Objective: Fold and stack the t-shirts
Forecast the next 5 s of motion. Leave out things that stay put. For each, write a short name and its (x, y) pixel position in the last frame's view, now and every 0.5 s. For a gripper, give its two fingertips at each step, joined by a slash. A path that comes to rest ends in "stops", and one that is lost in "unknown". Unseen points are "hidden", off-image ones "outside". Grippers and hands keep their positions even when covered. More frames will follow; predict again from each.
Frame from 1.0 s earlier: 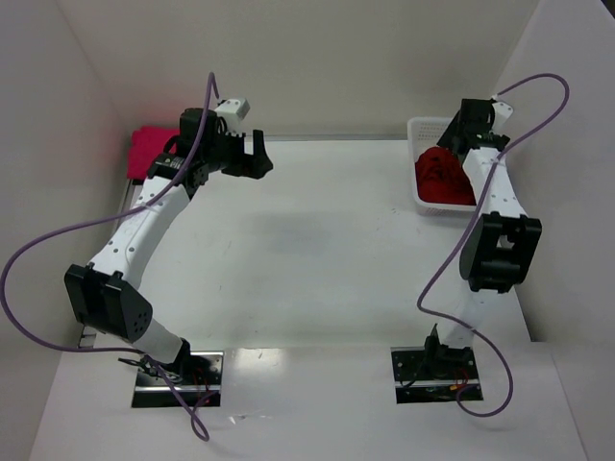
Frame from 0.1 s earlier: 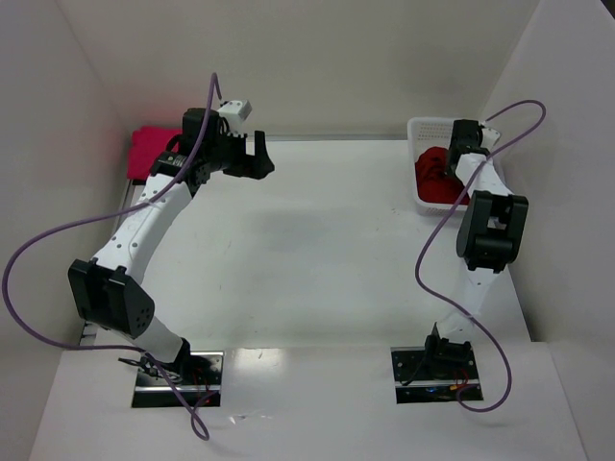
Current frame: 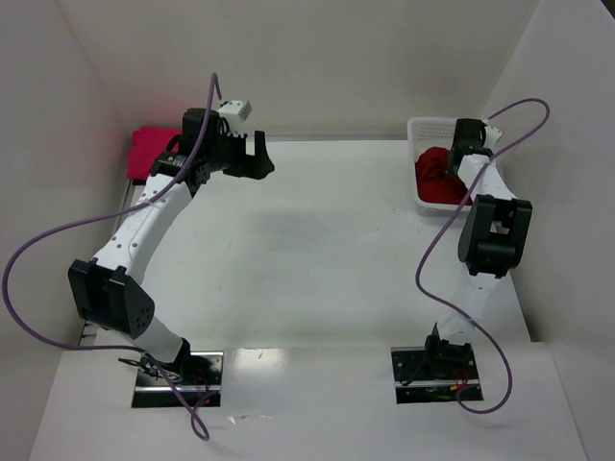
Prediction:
dark red t-shirt: (446, 177) (446, 177) (446, 178) (446, 178) (444, 172) (419, 171) (391, 211) (372, 210) (350, 201) (348, 171) (354, 170)
robot's left gripper: (246, 162)/(274, 167) (248, 162)/(275, 167) (247, 162)/(274, 167) (248, 163)/(275, 167) (254, 166)/(280, 170) (262, 173)/(285, 177) (259, 169)/(283, 175) (235, 165)/(263, 171) (222, 184)/(252, 186) (226, 188)/(254, 189) (226, 190)/(254, 192)
robot's right gripper: (462, 176)/(462, 176) (462, 136)/(487, 152) (450, 166)/(476, 180) (465, 179)/(465, 179) (452, 116)/(452, 116) (425, 107)/(425, 107) (388, 151)/(388, 151) (358, 153)/(358, 153) (301, 154)/(301, 154) (351, 64)/(351, 64) (327, 68)/(327, 68)

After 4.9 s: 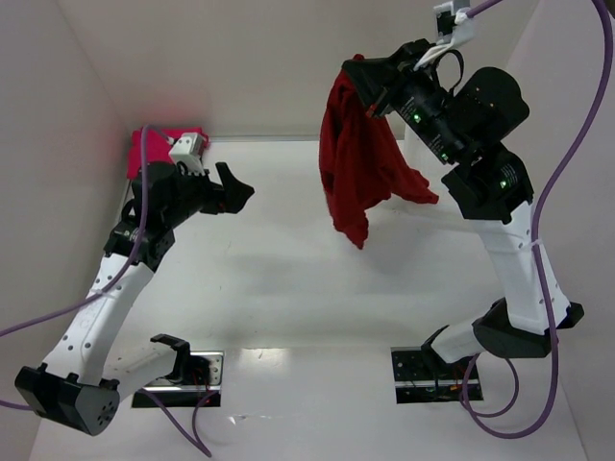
dark red t-shirt: (366, 157) (320, 208) (299, 247) (298, 261) stops
white plastic basket: (452, 166) (451, 167) (451, 167) (451, 167) (451, 167) (450, 170) (450, 171) (449, 171) (449, 170) (443, 171) (434, 174)
robot's left gripper: (224, 186)/(253, 188) (223, 192)/(251, 193) (210, 191)/(240, 193) (214, 193)/(243, 196) (220, 195)/(248, 197) (227, 192)/(255, 197) (247, 219)/(271, 223) (252, 226)/(275, 231) (255, 229)/(278, 234) (261, 233)/(284, 239) (260, 230)/(283, 236)
robot's right gripper: (344, 61)/(344, 61) (313, 82)/(313, 82) (315, 189)/(321, 187) (343, 159)/(376, 165) (413, 188)/(436, 210) (458, 206)/(473, 233) (458, 207)/(468, 226) (479, 208)/(483, 214) (479, 190)/(493, 215) (463, 203)/(473, 222) (473, 206)/(476, 212)

